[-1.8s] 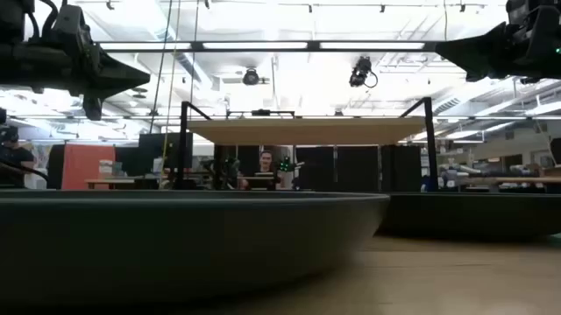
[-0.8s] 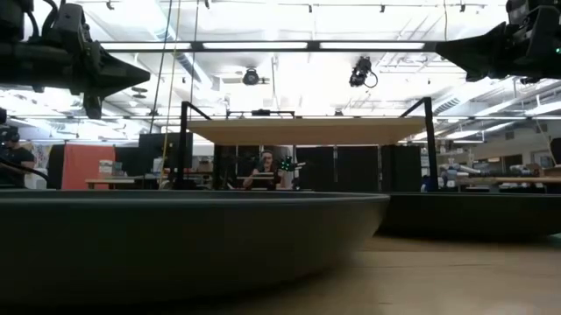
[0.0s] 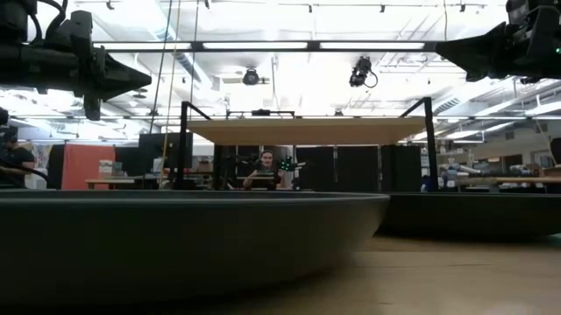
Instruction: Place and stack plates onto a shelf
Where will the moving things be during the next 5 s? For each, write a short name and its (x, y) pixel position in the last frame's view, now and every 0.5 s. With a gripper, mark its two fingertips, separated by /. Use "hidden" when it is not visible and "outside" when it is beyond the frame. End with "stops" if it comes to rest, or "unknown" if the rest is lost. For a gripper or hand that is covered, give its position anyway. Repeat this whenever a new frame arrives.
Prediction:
robot's right gripper: (434, 50)/(434, 50) (434, 50)/(434, 50) (437, 39)/(436, 40) outside outside (453, 8)/(453, 27) (481, 50)/(474, 66) (486, 77)/(477, 88) (519, 131)/(506, 137) (512, 169)/(501, 172) (518, 196)/(511, 195)

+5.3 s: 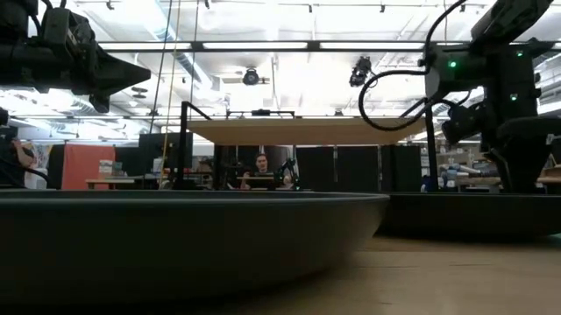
translucent blue plate: (554, 219) (552, 199) (552, 203) (542, 186) (546, 195) (551, 207) (554, 216) (551, 182) (544, 148) (520, 99) (486, 53)
robot's right gripper: (521, 201)/(515, 200) (538, 216)/(530, 213) (543, 217)/(537, 216) (542, 216)/(540, 216) (542, 216)/(541, 216) (543, 209)/(543, 209) (551, 205)/(551, 205) (529, 162)/(529, 162) (527, 128)/(527, 128) (489, 90)/(489, 90) (453, 54)/(453, 54)

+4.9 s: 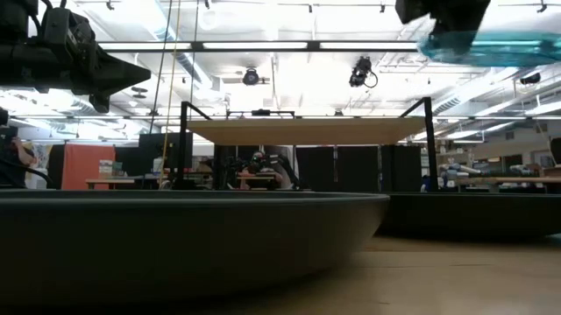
translucent blue plate: (496, 49) (447, 70) (398, 91) (359, 109) (357, 110) (354, 111) (352, 117) stops
robot's left gripper: (150, 76)/(150, 76) (150, 77)/(150, 76) (150, 76)/(150, 76) (150, 77)/(150, 76) (150, 78)/(150, 77) (150, 78)/(150, 77) (150, 78)/(150, 77) (150, 78)/(150, 77) (151, 76)/(150, 69) (152, 60)/(148, 51) (149, 79)/(140, 70)
robot's right gripper: (462, 58)/(462, 58) (395, 59)/(395, 59) (370, 93)/(371, 93) (374, 110)/(374, 110) (373, 110)/(374, 110) (373, 110)/(374, 111) (371, 108)/(376, 112) (366, 107)/(373, 112) stops

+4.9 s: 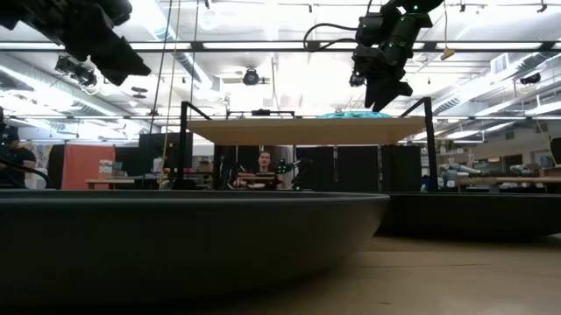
dark grey plate: hidden hidden hidden hidden hidden hidden hidden (12, 208) (16, 203) (29, 175) (58, 116)
robot's left gripper: (150, 74)/(143, 65) (115, 123)/(102, 115) (83, 161)/(63, 155) (73, 187)/(52, 184) (64, 205)/(42, 203) (50, 216)/(28, 215) (42, 215)/(33, 214) (56, 202)/(50, 202) (63, 198)/(58, 198) (86, 162)/(83, 161) (112, 97)/(110, 97)

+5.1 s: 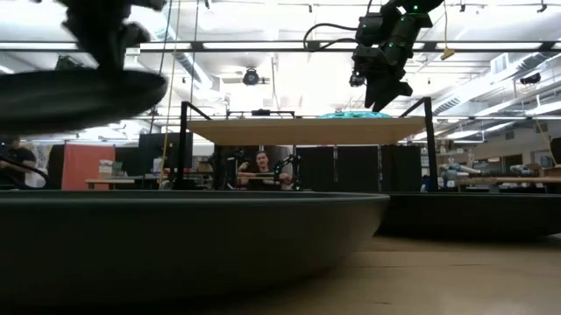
dark grey plate: (65, 102) (175, 55) (254, 57) (256, 75) (259, 94) (259, 110) (255, 114) stops
robot's left gripper: (122, 82)/(121, 82) (184, 50)/(184, 49) (228, 54)/(229, 53) (233, 92)/(234, 92) (233, 105)/(234, 104) (231, 106)/(234, 105) (231, 106)/(234, 105) (235, 101)/(242, 100) (249, 64)/(253, 58) (200, 24)/(198, 9) outside

